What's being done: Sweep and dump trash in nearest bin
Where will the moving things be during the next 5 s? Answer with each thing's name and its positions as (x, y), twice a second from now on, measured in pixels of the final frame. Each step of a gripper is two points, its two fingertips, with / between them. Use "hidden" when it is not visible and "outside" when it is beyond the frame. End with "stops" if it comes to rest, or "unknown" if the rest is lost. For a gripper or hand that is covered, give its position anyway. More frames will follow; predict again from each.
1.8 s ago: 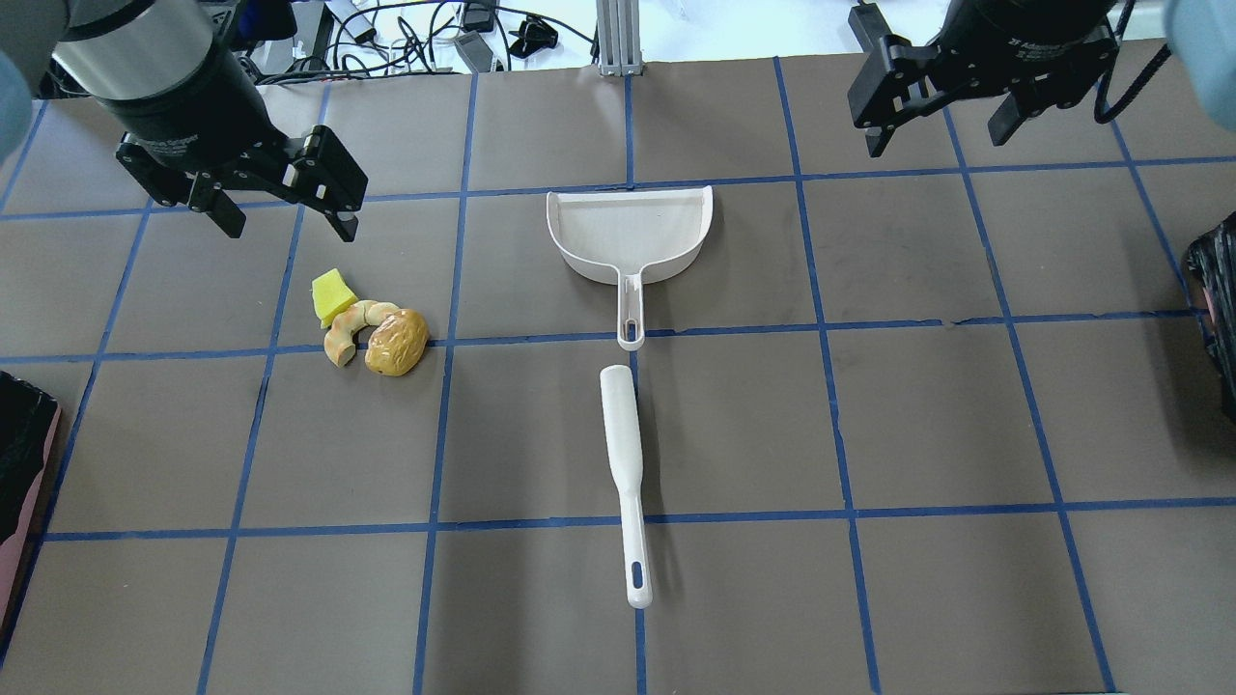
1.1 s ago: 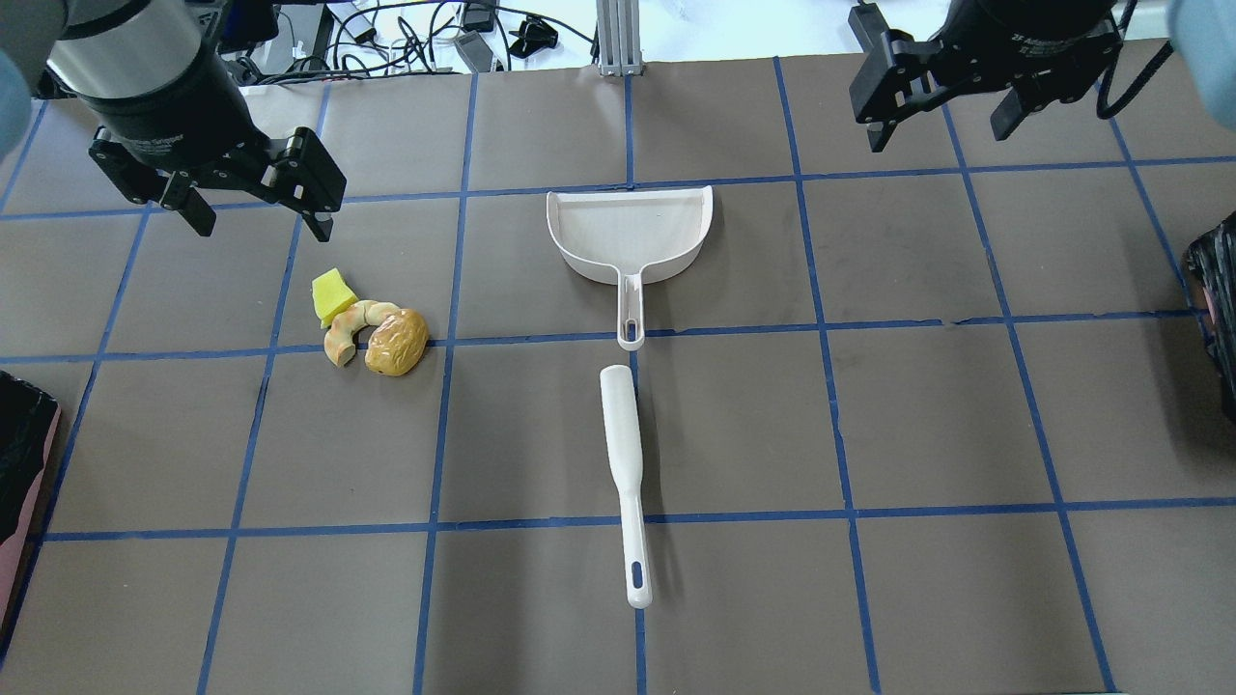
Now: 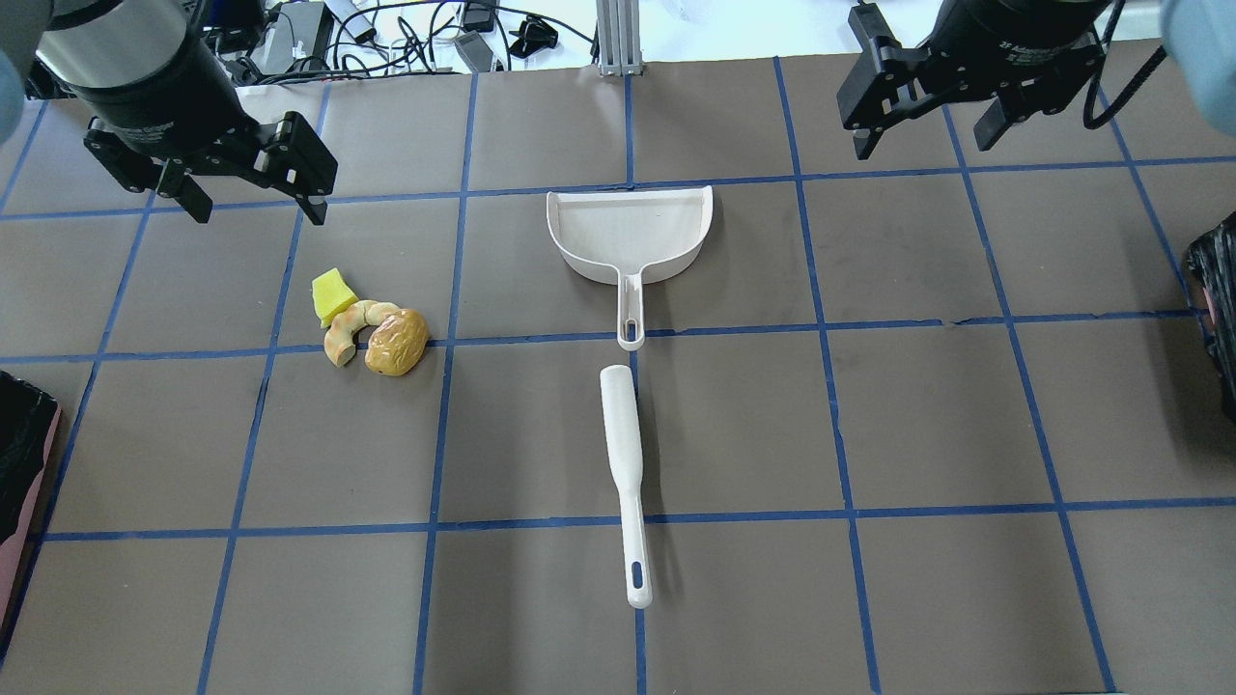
white dustpan: (630, 241) (630, 241) (630, 241) (630, 241) (630, 241) (630, 241) (630, 241) (630, 241) (630, 241) (639, 239) (618, 191)
robot's left gripper: (227, 218)/(331, 218) (272, 225)/(368, 221) (292, 224)/(383, 218) (359, 224)/(443, 209) (471, 226)/(546, 206) (548, 251)/(621, 241) (592, 289)/(662, 287) (605, 313)/(672, 313) (604, 322)/(661, 324) (620, 328)/(646, 329) (611, 292)/(637, 293)
robot's right gripper: (862, 163)/(973, 156) (856, 199)/(967, 195) (836, 209)/(946, 204) (718, 315)/(818, 300) (628, 477)/(714, 455) (592, 539)/(671, 515) (587, 559)/(666, 541) (604, 583)/(675, 566) (611, 581)/(662, 568) (624, 578)/(649, 573) (624, 576)/(649, 573)

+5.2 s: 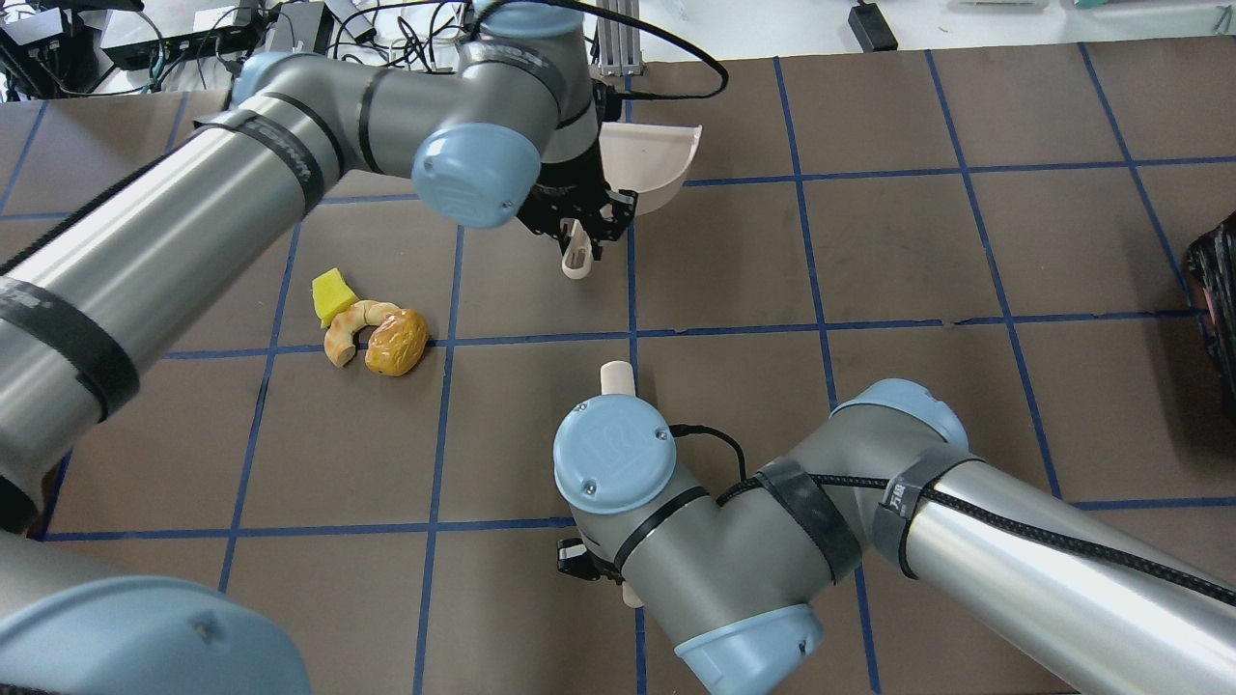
white dustpan: (606, 170) (439, 139) (365, 133) (209, 258) (203, 319) (211, 335) (220, 332) (223, 327) stops
white hand brush: (624, 473) (613, 454) (603, 443) (498, 387) (460, 384) hidden hidden hidden (342, 332) (327, 320) (331, 313)
yellow sponge piece: (332, 295) (332, 295) (332, 295) (332, 295) hidden (331, 295) (324, 291) (289, 290) (253, 288) (242, 292) (242, 292)
curved tan croissant: (353, 326) (353, 326) (353, 326) (353, 326) hidden hidden hidden hidden (245, 330) (234, 336) (228, 338)
golden bread roll: (396, 342) (396, 342) (396, 342) hidden hidden hidden hidden hidden (276, 334) (262, 348) (255, 353)
robot's left gripper: (572, 258)/(599, 260) (365, 196)/(390, 202) (158, 227)/(174, 241) (46, 294)/(50, 313) (52, 312)/(46, 334) (79, 307)/(68, 328) (103, 294)/(93, 315) stops
robot's right gripper: (622, 574)/(647, 572) (605, 558)/(630, 560) (527, 511)/(552, 516) (457, 473)/(480, 481) (407, 462)/(427, 472) (359, 441)/(377, 453) (334, 429)/(351, 441) (317, 429)/(338, 436) (324, 420)/(346, 418) (295, 396)/(318, 396) (292, 388)/(315, 394)

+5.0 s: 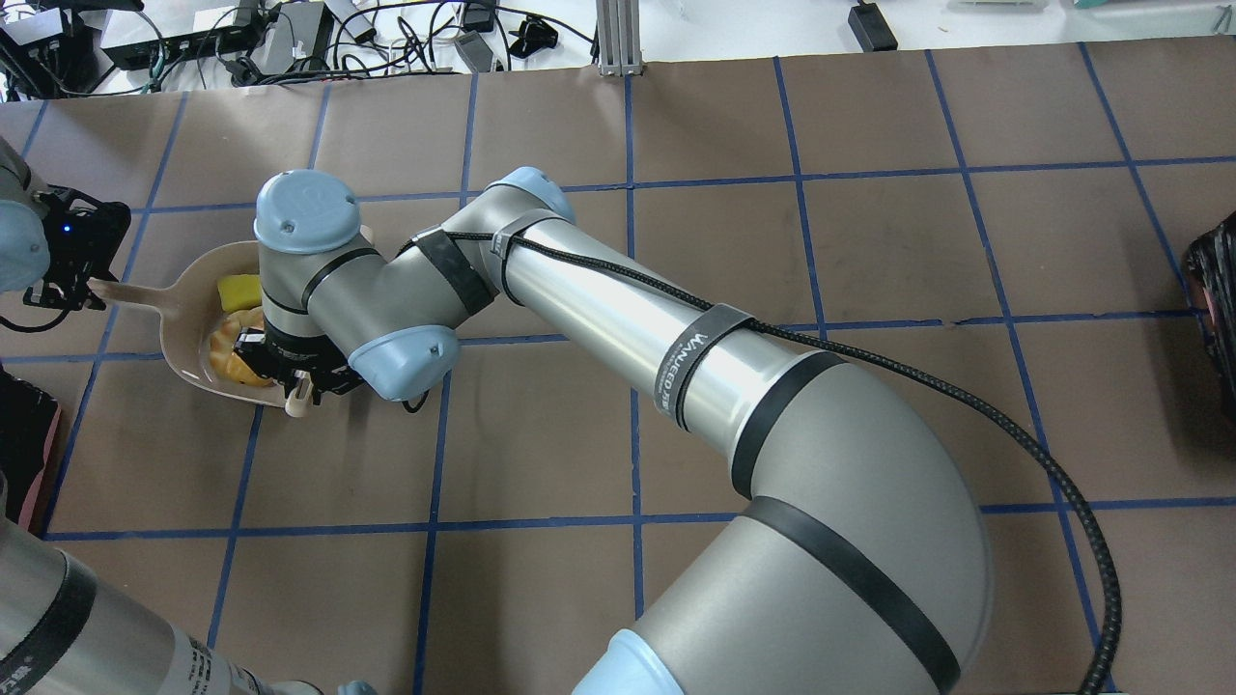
white dustpan: (226, 320) (233, 312) (223, 291) (99, 286) hidden hidden hidden hidden hidden hidden hidden
white hand brush: (332, 313) (405, 330) (482, 382) (592, 429) (617, 450) (626, 460) (628, 461) (633, 465) stops
yellow sponge piece: (241, 291) (248, 285) (230, 268) (99, 268) hidden hidden hidden hidden hidden hidden hidden
curved tan croissant: (228, 338) (238, 329) (225, 311) (100, 313) hidden hidden hidden hidden hidden hidden hidden
golden bread roll: (255, 353) (265, 345) (254, 324) (135, 319) hidden hidden hidden hidden hidden hidden hidden
robot's left gripper: (108, 290)/(98, 311) (110, 286)/(100, 307) (77, 288)/(69, 310) outside outside outside outside outside outside outside outside
robot's right gripper: (297, 390)/(320, 396) (395, 416)/(417, 419) (523, 482)/(546, 482) (618, 533)/(643, 531) (628, 546)/(652, 544) (631, 556)/(656, 555) (628, 553)/(653, 552) (614, 550)/(670, 548) (613, 549)/(670, 547) (612, 548)/(668, 545) (586, 466)/(651, 465)

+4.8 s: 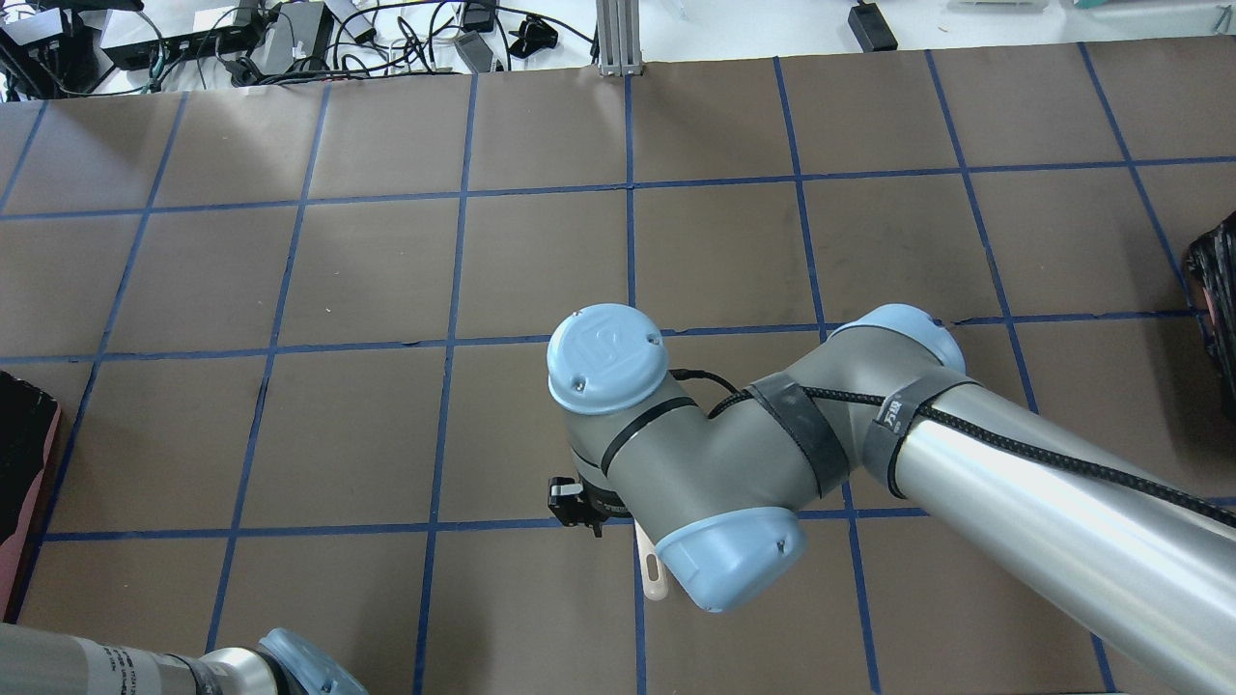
white dustpan: hidden hidden hidden hidden hidden hidden hidden hidden (41, 156) (179, 111) (355, 121)
robot's left gripper: outside outside outside outside outside outside outside outside outside (48, 182)/(76, 200) (277, 204)/(306, 212)
robot's right gripper: (603, 527)/(662, 525) (583, 389)/(658, 388) (686, 241)/(779, 235) (857, 212)/(947, 204) (875, 170)/(974, 162) (887, 135)/(999, 129) (889, 156)/(999, 150) (886, 160)/(997, 155) (882, 163)/(992, 157) (880, 169)/(990, 163) (878, 187)/(985, 182)

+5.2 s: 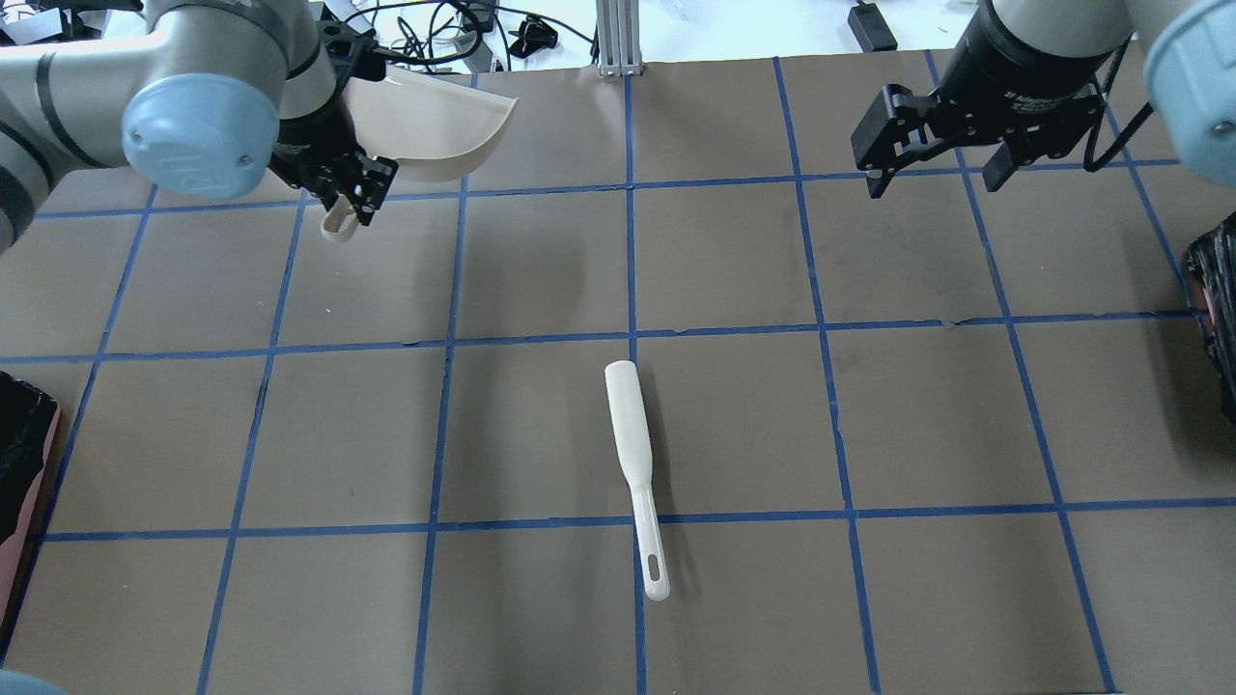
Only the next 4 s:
white dustpan: (417, 129) (524, 150) (585, 186) (613, 212) (627, 230) (630, 239) (633, 253) stops
robot's left gripper: (336, 214)/(364, 221) (466, 232)/(493, 235) (550, 266)/(577, 266) (593, 296)/(619, 296) (601, 311)/(627, 312) (602, 322)/(628, 323) (614, 336)/(641, 335) (599, 331)/(665, 330) (546, 278)/(622, 272)
robot's right gripper: (876, 187)/(984, 182) (877, 188)/(983, 183) (880, 192)/(987, 186) (879, 193)/(986, 187) (877, 203)/(983, 197) (870, 232)/(973, 227) (870, 234)/(972, 228) (877, 207)/(983, 201) (882, 191)/(990, 181)

